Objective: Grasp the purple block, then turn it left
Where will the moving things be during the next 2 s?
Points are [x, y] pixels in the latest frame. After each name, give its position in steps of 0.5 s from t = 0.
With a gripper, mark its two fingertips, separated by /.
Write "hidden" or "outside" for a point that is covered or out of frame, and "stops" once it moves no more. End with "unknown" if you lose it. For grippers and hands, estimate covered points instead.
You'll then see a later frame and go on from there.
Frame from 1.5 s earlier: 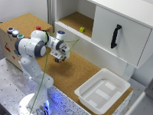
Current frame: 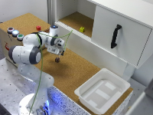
gripper: [60, 53]/[52, 51] [60, 56]/[52, 54] [61, 58]/[53, 56] [61, 58]/[55, 57] [60, 57]/[57, 57]

